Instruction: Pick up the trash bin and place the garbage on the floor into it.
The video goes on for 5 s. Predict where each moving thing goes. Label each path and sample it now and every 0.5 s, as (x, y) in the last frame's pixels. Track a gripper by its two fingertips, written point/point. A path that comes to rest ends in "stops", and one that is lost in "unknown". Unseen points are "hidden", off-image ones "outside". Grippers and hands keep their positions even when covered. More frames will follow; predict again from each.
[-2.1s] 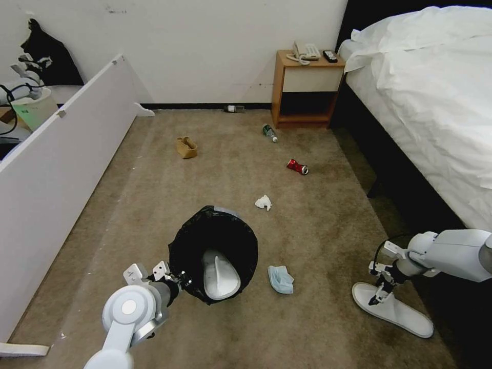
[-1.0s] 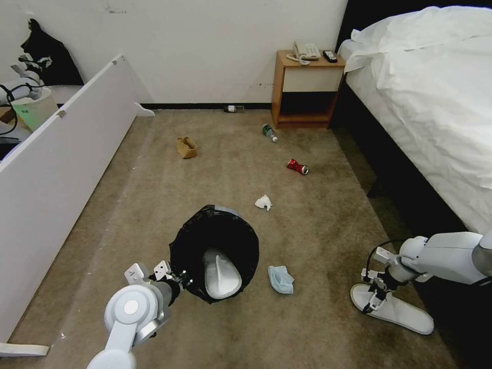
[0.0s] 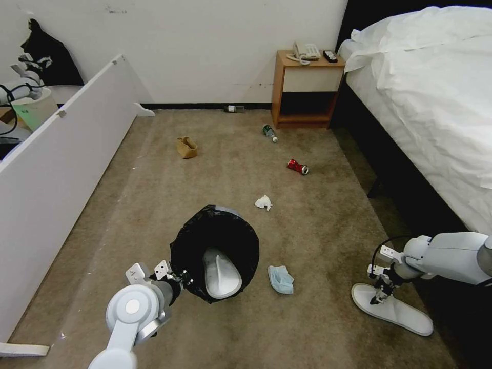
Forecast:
trash bin with black liner: (215, 254) (216, 254) (216, 254) (215, 254) (213, 255) (213, 255) (218, 256) (222, 258) stops
white slipper: (393, 310) (392, 311) (391, 311) (388, 311) (386, 304) (394, 294) (374, 266) (342, 239) (316, 212) (297, 189) (262, 181)
robot's right gripper: (376, 287)/(372, 302) (371, 291)/(370, 295) (371, 292)/(371, 292) (369, 293)/(369, 293) (368, 289)/(368, 289) (378, 276)/(378, 276) (376, 252)/(376, 252) (338, 223)/(338, 223) (314, 201)/(314, 201) (303, 174)/(303, 174) (265, 161)/(265, 162)

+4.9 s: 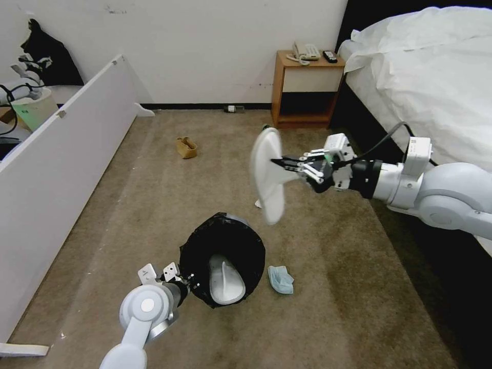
trash bin with black liner: (223, 260) (228, 260) (231, 255) (231, 256) (230, 257) (230, 256) (231, 256) (232, 256) (230, 257) (224, 260) (219, 264)
white slipper: (271, 175) (230, 206) (220, 230) (218, 234) (218, 233) (229, 247) (237, 260) (230, 267) (221, 275) (217, 278) (213, 280)
white slipper: (227, 280) (232, 279) (236, 275) (237, 276) (236, 278) (237, 277) (239, 276) (241, 277) (238, 278) (232, 281) (226, 285)
robot's left gripper: (199, 281)/(199, 281) (205, 280)/(205, 280) stops
robot's right gripper: (278, 160)/(278, 160) (233, 191)/(233, 191) (221, 217)/(221, 217) (215, 224)/(215, 225) (215, 221)/(215, 221) (232, 238)/(232, 238) (239, 258)/(239, 258) (233, 255)/(234, 256) (235, 245)/(242, 266) (236, 238)/(247, 271) (243, 227)/(253, 261)

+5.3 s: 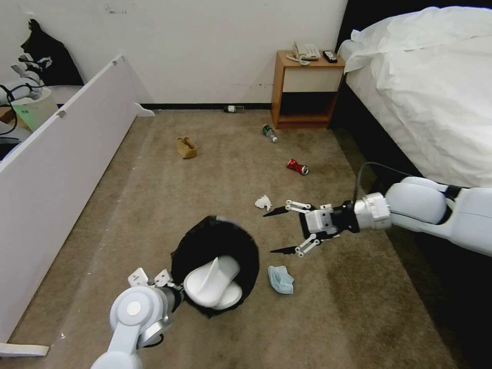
trash bin with black liner: (215, 266) (213, 269) (212, 272) (207, 271) (199, 263) (198, 260) (200, 258) (200, 256) (196, 251) stops
white slipper: (211, 281) (213, 281) (215, 281) (213, 278) (204, 271) (203, 268) (204, 267) (204, 264) stops
white slipper: (223, 287) (223, 290) (222, 293) (219, 292) (209, 284) (208, 282) (209, 281) (209, 279) (205, 274) stops
light blue face mask: (281, 280) (281, 280) (281, 280) (281, 280) (281, 280) (281, 280) (281, 280) (281, 285) (284, 298) (284, 303) (284, 304)
robot's left gripper: (191, 292)/(192, 292) (182, 307)/(182, 307) (191, 305)/(191, 305) (183, 303)/(183, 303) (175, 291)/(175, 291) (175, 284)/(175, 284) (177, 283)/(177, 283) (178, 281)/(178, 281) (176, 277)/(176, 276) stops
robot's right gripper: (269, 215)/(276, 251) (285, 219)/(290, 257) (295, 224)/(299, 263) (296, 219)/(296, 256) (308, 218)/(300, 250) (327, 222)/(316, 252) (328, 221)/(315, 252) (327, 219)/(313, 252) (325, 219)/(313, 249) (327, 218)/(313, 252) (328, 218)/(314, 253)

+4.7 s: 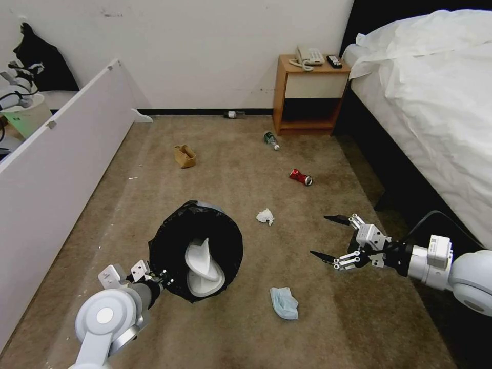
trash bin with black liner: (196, 251) (198, 251) (200, 252) (198, 251) (194, 245) (191, 240) (188, 241) (188, 243) stops
white slipper: (201, 261) (202, 261) (204, 263) (202, 261) (199, 255) (196, 250) (194, 251) (193, 253) stops
white slipper: (205, 274) (206, 274) (208, 275) (205, 273) (203, 268) (201, 263) (200, 264) (198, 266) stops
robot's left gripper: (174, 276)/(174, 276) (175, 276)/(175, 276) (177, 277)/(177, 277) (175, 275)/(175, 274) (171, 270)/(171, 270) (170, 266)/(170, 266) (168, 267)/(168, 266) (167, 269)/(167, 269) stops
robot's right gripper: (328, 218)/(314, 252) (328, 219)/(314, 253) (328, 223)/(315, 257) (318, 228)/(306, 262) (280, 248)/(270, 279) (272, 258)/(265, 287) (290, 253)/(284, 281) (298, 250)/(294, 278) (303, 263)/(301, 293) (305, 271)/(304, 302) (303, 276)/(303, 307)

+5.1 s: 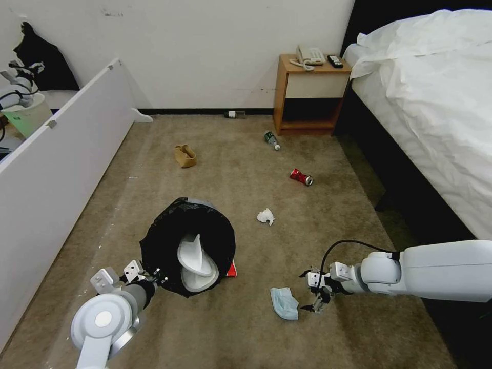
robot's right gripper: (302, 276)/(302, 308) (297, 280)/(297, 311) (291, 287)/(292, 317) (292, 286)/(293, 316) (290, 282)/(292, 312) (286, 277)/(288, 307) (288, 274)/(290, 303) (290, 270)/(292, 298) (286, 270)/(288, 298) (275, 277)/(276, 306) (274, 281)/(276, 310)

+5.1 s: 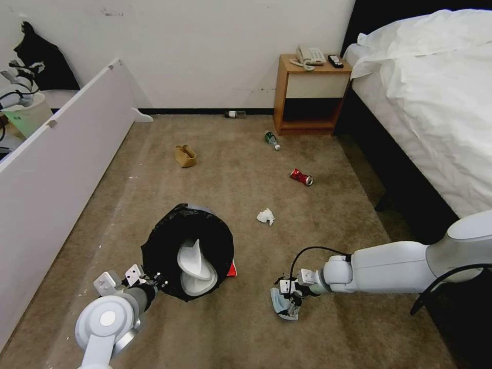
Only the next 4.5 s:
trash bin with black liner: (188, 252) (188, 251) (188, 252) (188, 253) (188, 254) (189, 253) (192, 253) (193, 253) (196, 255) (201, 256)
white slipper: (194, 261) (194, 260) (193, 260) (193, 262) (194, 263) (194, 262) (197, 261) (198, 262) (200, 264) (202, 266)
light blue face mask: (284, 304) (284, 304) (284, 304) (284, 305) (284, 302) (281, 300) (278, 298) (276, 298) (272, 293) (266, 283)
robot's right gripper: (275, 283)/(278, 312) (277, 287)/(281, 317) (281, 287)/(285, 316) (287, 289)/(288, 318) (290, 284)/(291, 313) (286, 287)/(287, 301) (284, 293)/(284, 293) (284, 293)/(284, 293) (277, 298)/(277, 298) (276, 285)/(276, 285)

